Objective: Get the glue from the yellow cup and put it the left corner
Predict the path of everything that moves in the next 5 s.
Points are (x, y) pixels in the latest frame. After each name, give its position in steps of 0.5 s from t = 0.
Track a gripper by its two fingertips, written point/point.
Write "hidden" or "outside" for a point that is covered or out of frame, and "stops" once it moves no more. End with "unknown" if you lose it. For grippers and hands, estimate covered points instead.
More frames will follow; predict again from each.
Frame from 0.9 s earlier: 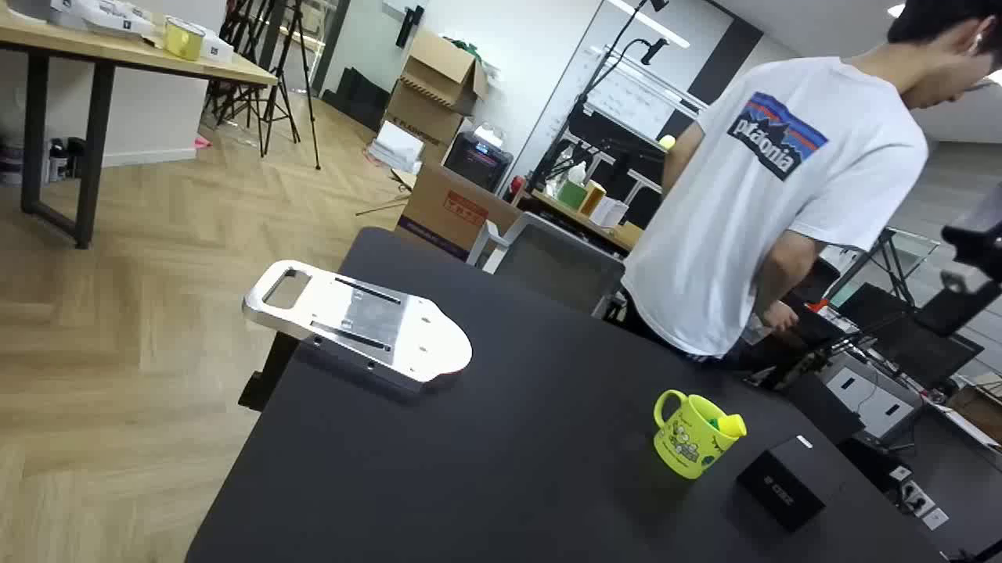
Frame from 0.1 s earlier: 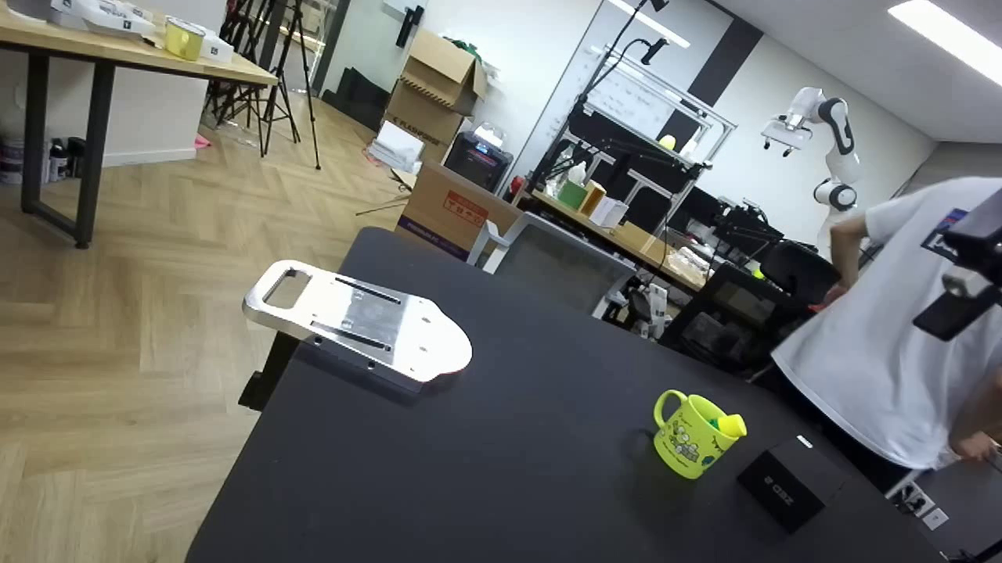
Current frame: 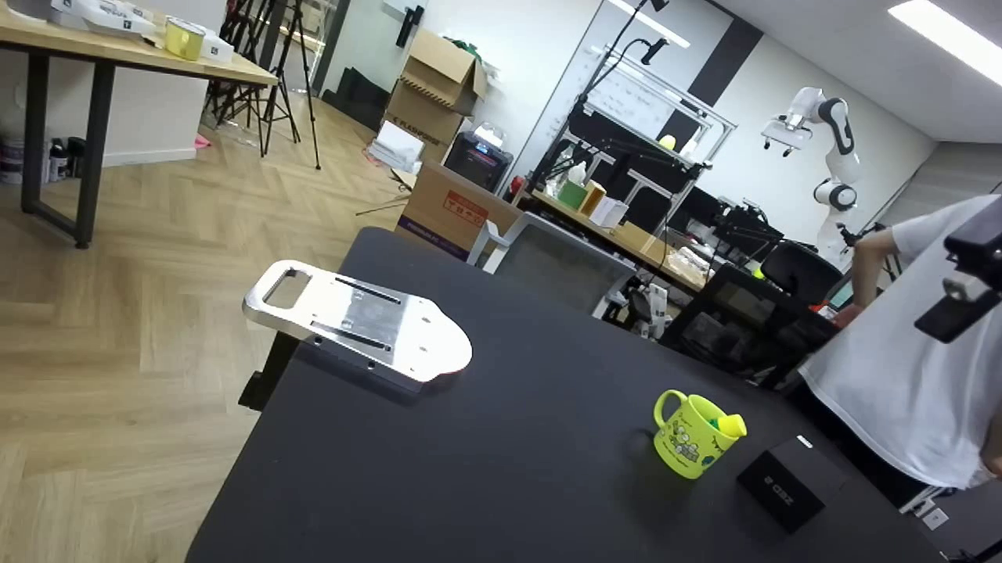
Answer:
green glue stick with yellow cap: (708, 439) (708, 439) (708, 439) (708, 439) (708, 439) (708, 439) (707, 438) (716, 415) hidden hidden hidden
black robot gripper: (949, 247)/(928, 333) (941, 305)/(926, 360) (868, 354)/(912, 415) (792, 380)/(857, 440) (754, 398)/(812, 458) (733, 399)/(778, 456) (723, 405)/(750, 441) (736, 389)/(750, 411) outside outside outside

